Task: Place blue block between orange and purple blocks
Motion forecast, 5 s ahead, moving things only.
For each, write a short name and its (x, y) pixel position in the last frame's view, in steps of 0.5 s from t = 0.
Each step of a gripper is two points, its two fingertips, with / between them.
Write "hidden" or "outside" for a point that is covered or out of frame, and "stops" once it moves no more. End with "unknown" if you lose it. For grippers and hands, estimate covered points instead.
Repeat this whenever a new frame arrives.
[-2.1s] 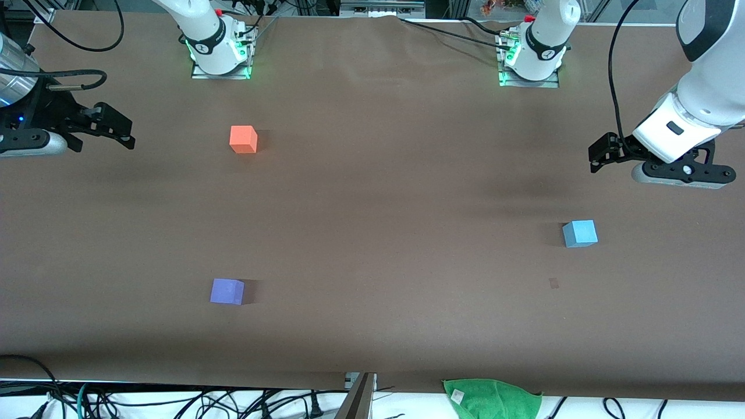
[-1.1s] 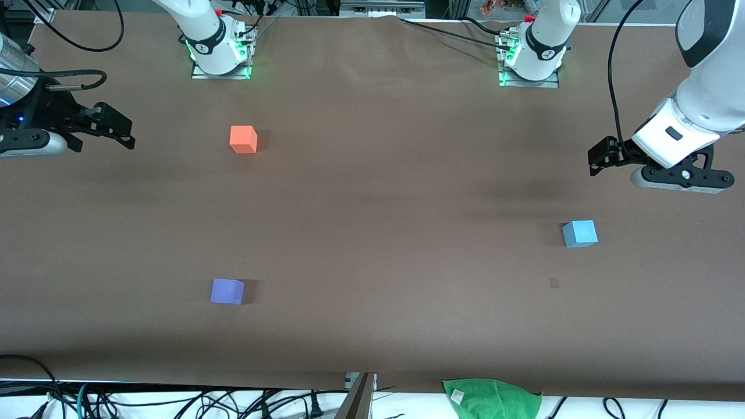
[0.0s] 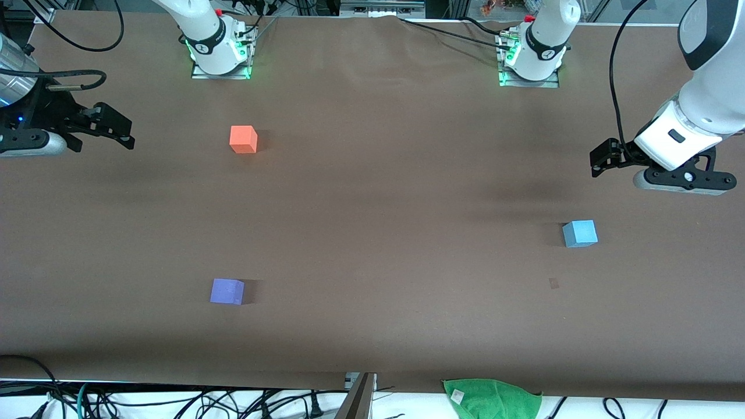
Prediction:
light blue block: (580, 234) (580, 234) (580, 234) (580, 234) (571, 234) (557, 233) (543, 233) (463, 210) hidden hidden (400, 200)
robot's left gripper: (595, 173)/(641, 177) (595, 186)/(638, 188) (589, 217)/(624, 216) (575, 236)/(608, 236) (565, 235)/(596, 235) (567, 235)/(587, 235) (547, 235)/(567, 238) (455, 210)/(475, 214) (391, 197)/(410, 198) (388, 201)/(414, 203) (401, 192)/(434, 194)

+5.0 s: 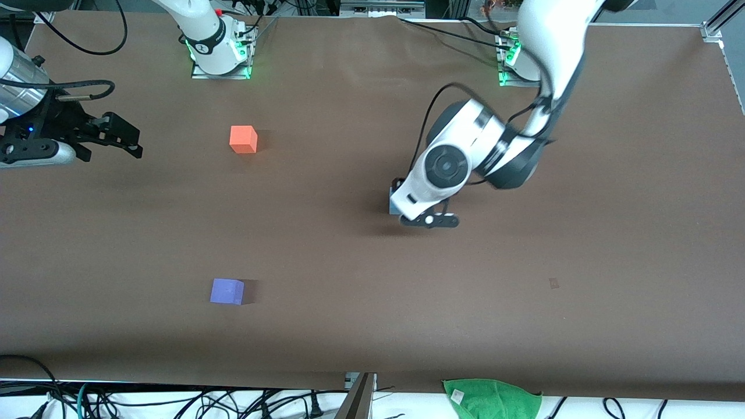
light blue block: (400, 200) (400, 200) (400, 200) (400, 200) (400, 200) (400, 200) (400, 200) (400, 200) hidden hidden (251, 219)
robot's left gripper: (404, 189)/(438, 191) (470, 165)/(511, 162) (549, 164)/(595, 162) (598, 179)/(643, 179) (611, 176)/(657, 176) (609, 159)/(656, 159) stops
robot's right gripper: (91, 156)/(138, 154) (120, 178)/(163, 175) (181, 199)/(221, 192) (287, 214)/(322, 210) (367, 201)/(400, 200) (387, 192)/(417, 191) (387, 201)/(417, 200) (386, 204)/(415, 204) (391, 207)/(409, 207) (350, 227)/(369, 227) (263, 232)/(283, 232)

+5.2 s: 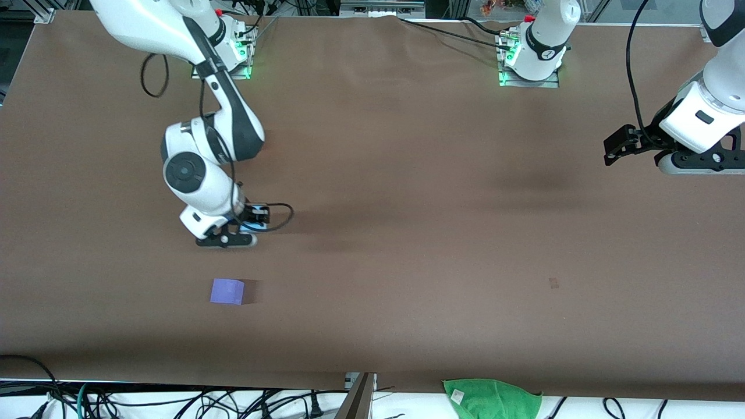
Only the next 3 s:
light blue block: (251, 219) (236, 208) stops
robot's right gripper: (242, 224)/(260, 224) (225, 211)/(242, 212) (224, 210)/(242, 212) (214, 210)/(244, 213) (188, 203)/(226, 205) (136, 178)/(180, 177) (125, 157)/(169, 156)

